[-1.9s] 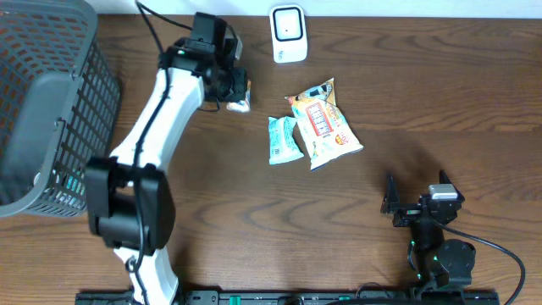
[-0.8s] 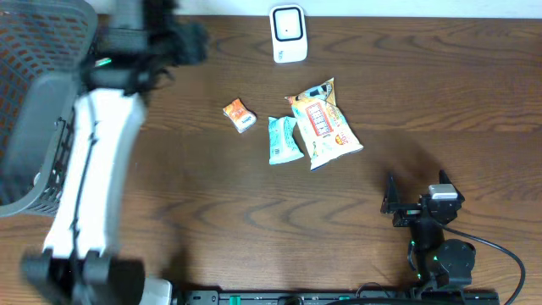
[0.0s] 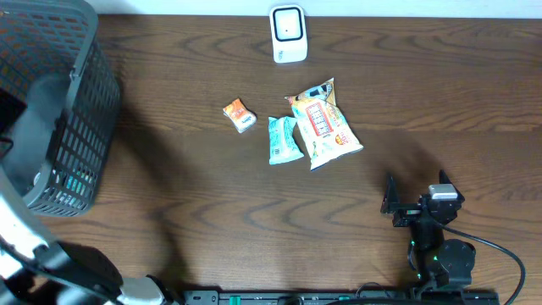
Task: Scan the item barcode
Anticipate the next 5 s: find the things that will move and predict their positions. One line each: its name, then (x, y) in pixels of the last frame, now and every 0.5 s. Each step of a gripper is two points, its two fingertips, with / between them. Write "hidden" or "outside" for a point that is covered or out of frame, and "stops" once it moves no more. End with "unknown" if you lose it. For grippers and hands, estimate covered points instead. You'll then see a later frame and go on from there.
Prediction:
small teal tissue pack: (73, 183) (73, 183) (73, 183) (73, 183) (73, 183) (73, 183) (73, 183) hidden (28, 25) (186, 74) (210, 108)
robot's left gripper: outside/(14, 107) (25, 171)/(50, 134) (54, 193)/(75, 157) (67, 188)/(87, 156) (68, 193)/(87, 163) (75, 195)/(89, 175) (79, 186)/(81, 184) outside (34, 34)/(36, 30) (185, 74)/(188, 73) (232, 115)/(235, 115)

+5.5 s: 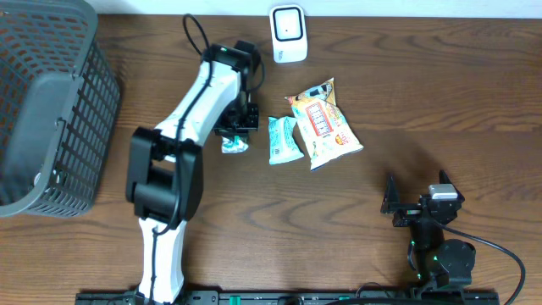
robot's left gripper: (236, 140)/(240, 140) (239, 141)/(266, 140) (222, 79)/(256, 75) (24, 70)/(57, 38) outside (7, 180)/(28, 142) (28, 187)/(46, 151) (38, 196)/(56, 162) (47, 198)/(63, 163) (56, 182)/(67, 160) (58, 183)/(68, 161)

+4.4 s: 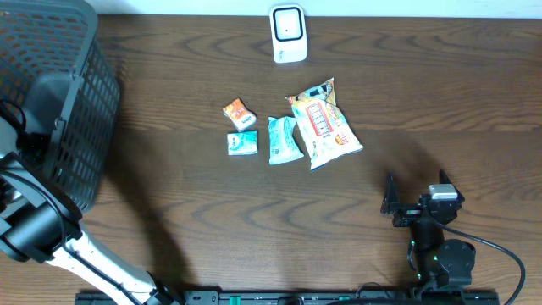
dark box with round white label: hidden hidden (41, 154) hidden (152, 46) hidden hidden (212, 130) stops
robot's left gripper: (54, 185)/(67, 158) (57, 182)/(67, 160) (37, 168)/(47, 144) (6, 82)/(13, 52) (145, 70)/(168, 56) (192, 121)/(219, 117) (193, 125)/(219, 124) (192, 126)/(225, 124) (182, 122)/(222, 120) (128, 128)/(174, 111) (129, 146)/(173, 130)

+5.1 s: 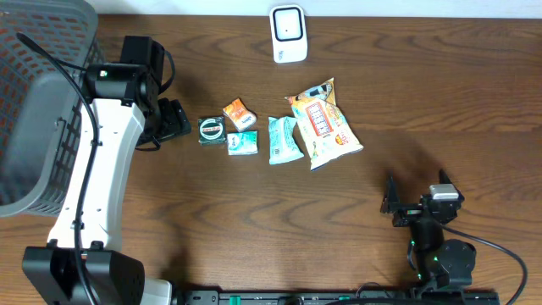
robot's right gripper: (388, 174)/(434, 170) (365, 197)/(386, 171) (397, 201)/(435, 162) (375, 137)/(420, 115) (342, 115)/(379, 98) (340, 104)/(349, 100) (323, 87)/(323, 87) (326, 108)/(326, 108) (355, 127)/(355, 127) (320, 78)/(325, 78) (327, 115)/(327, 115)

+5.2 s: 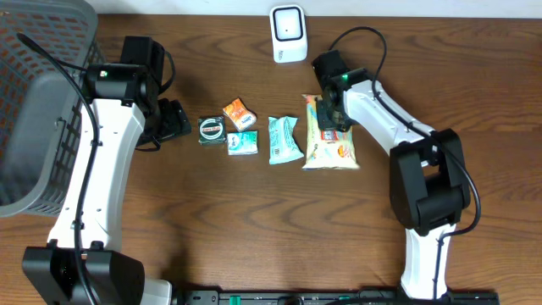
large yellow snack bag: (329, 132) (331, 134) (334, 136) (332, 136) (331, 136) (335, 138) (336, 140) (336, 141) (336, 141) (338, 141) (341, 138)
robot's right gripper: (338, 124)/(338, 124) (337, 125)/(343, 125) (331, 156)/(333, 156) (343, 140)/(348, 140) (330, 108)/(342, 109) (341, 125)/(361, 125) (316, 142)/(344, 140) (331, 172)/(362, 171) (309, 122)/(346, 114) (305, 144)/(337, 129) (321, 143)/(335, 134)

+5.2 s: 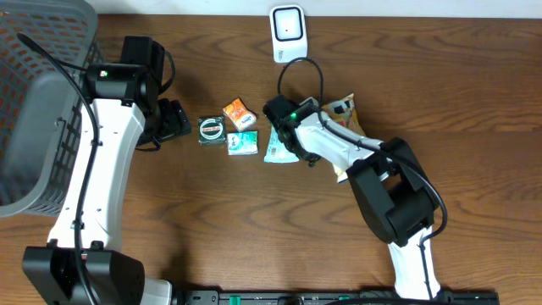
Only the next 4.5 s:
large yellow snack bag: (342, 137) (333, 129) (334, 141) (346, 151) (348, 153) (345, 155) (336, 128) (316, 75) (312, 78) (321, 108)
robot's right gripper: (330, 142)/(339, 136) (328, 126)/(328, 126) (332, 132)/(332, 132) (367, 138)/(386, 150) (350, 137)/(380, 146) (342, 150)/(348, 151) (335, 122)/(335, 122) (316, 58)/(316, 58) (306, 61)/(306, 61) (318, 87)/(318, 87)

